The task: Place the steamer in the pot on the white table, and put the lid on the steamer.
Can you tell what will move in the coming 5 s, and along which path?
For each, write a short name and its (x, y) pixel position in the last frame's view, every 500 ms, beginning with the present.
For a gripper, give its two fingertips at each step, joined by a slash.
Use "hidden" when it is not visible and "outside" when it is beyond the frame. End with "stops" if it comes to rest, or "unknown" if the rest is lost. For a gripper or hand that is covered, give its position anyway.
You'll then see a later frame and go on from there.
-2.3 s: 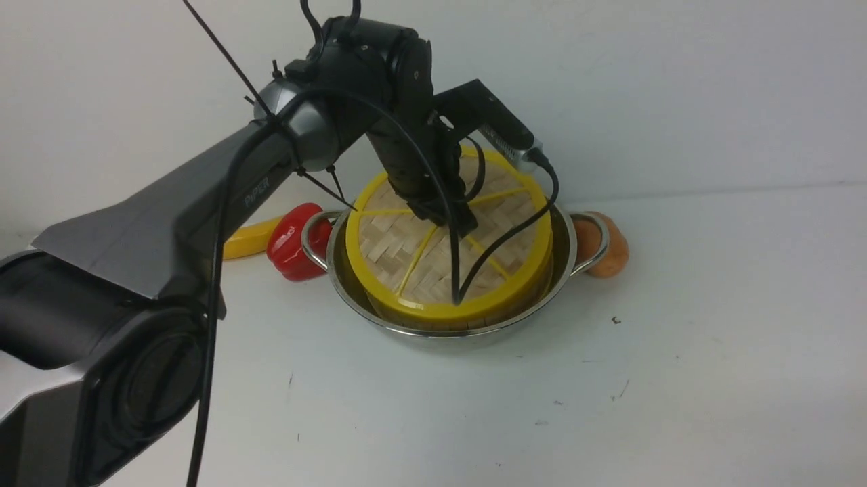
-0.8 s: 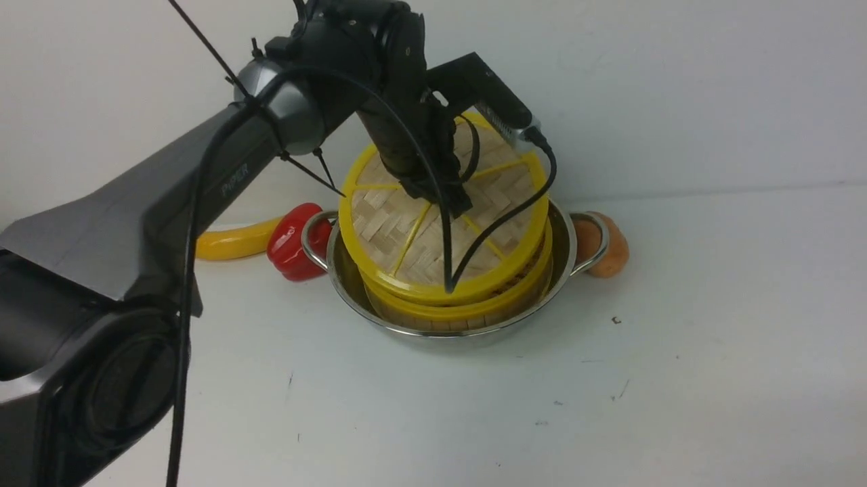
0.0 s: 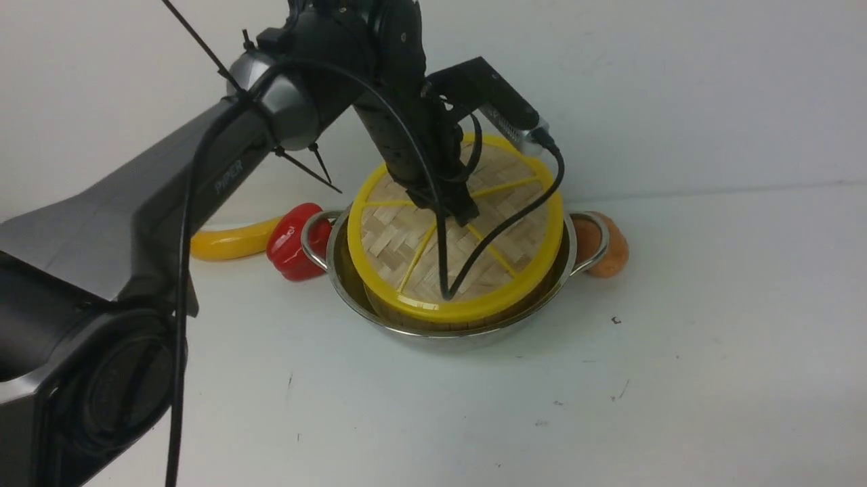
yellow-rimmed woven bamboo lid: (455, 227) (458, 221) (448, 222) (448, 222) (450, 222) (450, 246) (450, 247) (451, 248) (450, 247) (446, 243) (449, 237)
robot's left gripper: (460, 181)/(467, 188) (462, 176)/(469, 184) (455, 177)/(462, 185) (456, 177)/(463, 184) (456, 178)/(463, 186) (446, 171)/(472, 194) (445, 190)/(462, 204) (453, 208)/(478, 227) (462, 205)/(470, 211) (453, 200)/(460, 207) (456, 188)/(463, 196)

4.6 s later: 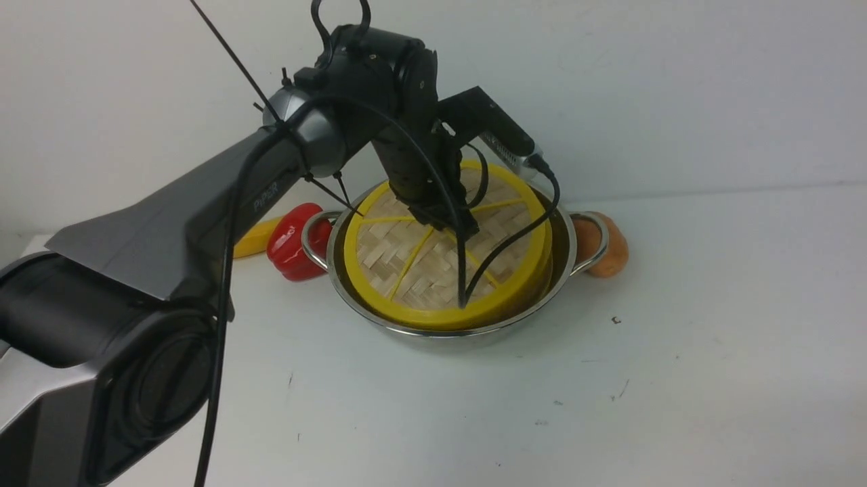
robot's left gripper: (453, 197)/(460, 204) (457, 186)/(464, 194) (460, 182)/(466, 190) (464, 180)/(470, 188) (457, 175)/(471, 193) (408, 100)/(443, 128) (363, 31)/(374, 33) (364, 30)/(368, 30) outside (95, 298)/(100, 299) (79, 471)/(86, 472)

